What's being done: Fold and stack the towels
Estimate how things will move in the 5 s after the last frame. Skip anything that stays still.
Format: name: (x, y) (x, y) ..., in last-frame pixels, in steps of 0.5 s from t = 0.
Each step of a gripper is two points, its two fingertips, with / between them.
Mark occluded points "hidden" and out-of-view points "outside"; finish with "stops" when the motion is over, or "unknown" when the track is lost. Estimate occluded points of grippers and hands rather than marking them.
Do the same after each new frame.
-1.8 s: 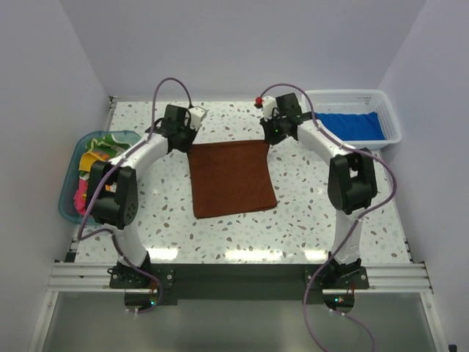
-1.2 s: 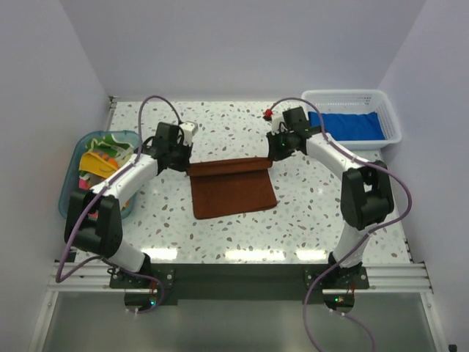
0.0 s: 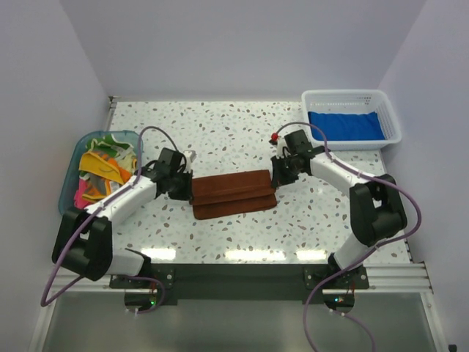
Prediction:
robot's left gripper: (193, 199)/(193, 199) (194, 206)/(195, 206) (195, 214)/(203, 214) (187, 200)/(198, 198) (187, 203)/(197, 201) (188, 199)/(194, 197) (189, 195)/(193, 194) (181, 190)/(184, 189) (175, 180)/(189, 175) (197, 183)/(202, 182) (204, 187)/(206, 186)
robot's right gripper: (272, 186)/(272, 186) (272, 188)/(273, 188) (269, 200)/(276, 198) (264, 186)/(273, 184) (263, 202)/(268, 202) (265, 205)/(270, 204) (265, 205)/(269, 204) (265, 205)/(270, 204) (263, 200)/(272, 199) (260, 191)/(265, 190) (262, 201)/(266, 200)

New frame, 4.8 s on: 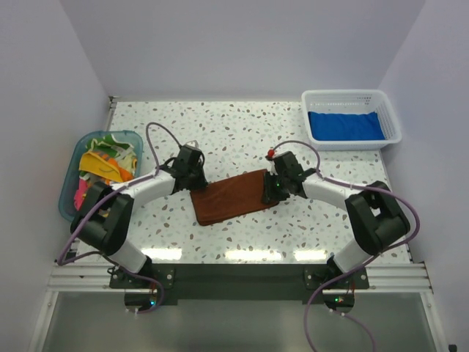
robot's left gripper: (204, 185)/(207, 184) (202, 182)/(203, 181) (189, 174)/(204, 170) (198, 211)/(208, 210) (192, 214)/(203, 213) (185, 189)/(211, 190) (250, 193)/(269, 201) (261, 200)/(276, 208) (265, 204)/(265, 204) stops
robot's right gripper: (262, 200)/(266, 200) (262, 201)/(266, 200) (257, 188)/(264, 187) (255, 171)/(260, 171) (261, 169)/(268, 169) (279, 182)/(300, 183) (303, 185)/(324, 195) (301, 186)/(321, 197) (293, 185)/(311, 195) (260, 186)/(275, 197) (254, 193)/(263, 200)

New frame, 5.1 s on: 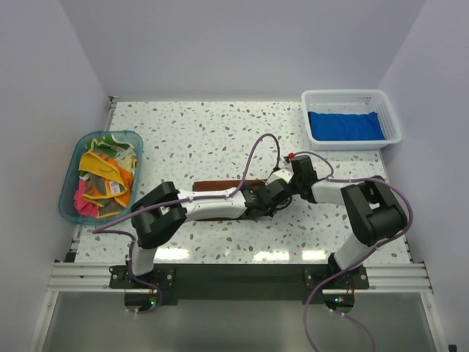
brown towel: (234, 199) (236, 196) (248, 168) (291, 135) (319, 126) (337, 124) (339, 125) (340, 126) (340, 126) (341, 123) (342, 123)
robot's left gripper: (267, 204)/(268, 205) (252, 195)/(275, 207) (175, 167)/(200, 165) (136, 175)/(161, 167) (140, 180)/(165, 174) (141, 182)/(165, 175) (142, 182)/(166, 176) stops
robot's right gripper: (255, 195)/(261, 199) (261, 189)/(261, 189) (269, 154)/(270, 154) (311, 118)/(311, 118) (349, 114)/(349, 114) (354, 117)/(354, 117) (358, 120)/(359, 120) (364, 121)/(364, 121) (362, 121)/(363, 121) (364, 112)/(364, 112) (366, 107)/(366, 107)

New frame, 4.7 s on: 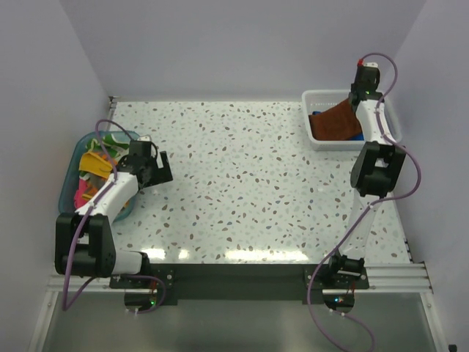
orange, yellow and grey patterned towel: (106, 180) (106, 180) (106, 180) (106, 180) (106, 180) (109, 178) (129, 171) (220, 164) (243, 208) stops
robot's left gripper: (145, 183)/(168, 178) (145, 183)/(169, 178) (146, 184)/(170, 179) (146, 179)/(170, 173) (100, 165)/(123, 151) (113, 178)/(117, 176) (134, 139)/(134, 139) (218, 176)/(228, 177) (208, 206)/(228, 208) (212, 193)/(226, 193) (220, 184)/(229, 185)
robot's right gripper: (365, 107)/(366, 107) (366, 110)/(367, 110) (369, 120)/(381, 120) (335, 106)/(360, 109) (261, 171)/(283, 165) (262, 189)/(283, 182) (265, 188)/(287, 180) (276, 173)/(301, 166) (270, 188)/(289, 181) (266, 195)/(271, 193) (265, 196)/(268, 195)

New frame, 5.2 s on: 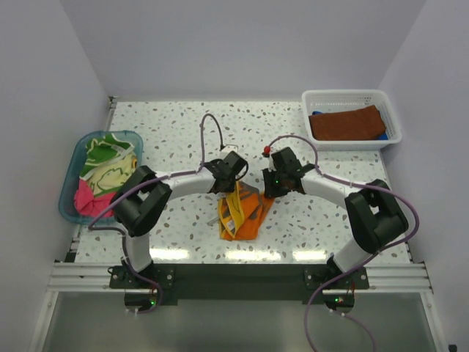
orange, yellow and grey patterned towel: (244, 210) (234, 207) (223, 202) (233, 200) (241, 198) (242, 198) stops
robot's left gripper: (219, 185)/(227, 186) (190, 186)/(197, 187) (174, 192)/(182, 192) (172, 193)/(180, 193) (177, 192)/(185, 193) (180, 196)/(189, 196) (178, 197)/(187, 197) (177, 198)/(186, 197) (179, 198)/(191, 197) (177, 195)/(194, 192) (183, 199)/(197, 198)
robot's right gripper: (265, 196)/(269, 195) (295, 194)/(299, 195) (252, 196)/(263, 193) (253, 210)/(253, 210) (277, 173)/(278, 173) (241, 196)/(251, 190) (224, 235)/(232, 223) (226, 233)/(226, 232) (227, 233)/(227, 233) (234, 234)/(234, 234) (234, 235)/(234, 235)

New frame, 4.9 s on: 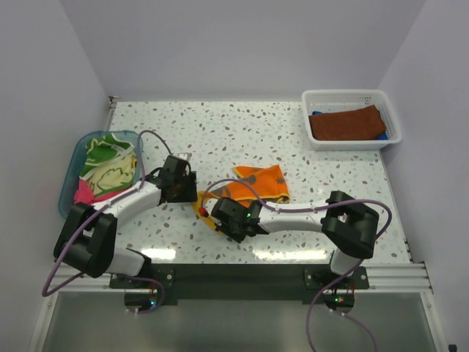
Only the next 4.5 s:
orange, yellow and grey patterned towel: (245, 197) (245, 197) (246, 196) (248, 194) (238, 148) (210, 144) (217, 149) (240, 102) (249, 142) (254, 176)
robot's left gripper: (182, 199)/(197, 198) (185, 197)/(198, 197) (198, 201)/(199, 201) (200, 193)/(200, 193) (199, 103)/(199, 103) (175, 90)/(175, 90) (188, 81)/(188, 81) (193, 52)/(193, 52) (196, 150)/(196, 150) (187, 210)/(187, 210)
robot's right gripper: (234, 235)/(234, 235) (236, 236)/(236, 236) (240, 235)/(240, 235) (246, 215)/(246, 215) (255, 131)/(255, 131) (247, 135)/(247, 135) (249, 105)/(249, 105) (272, 59)/(272, 59) (269, 150)/(269, 150) (263, 228)/(266, 225)

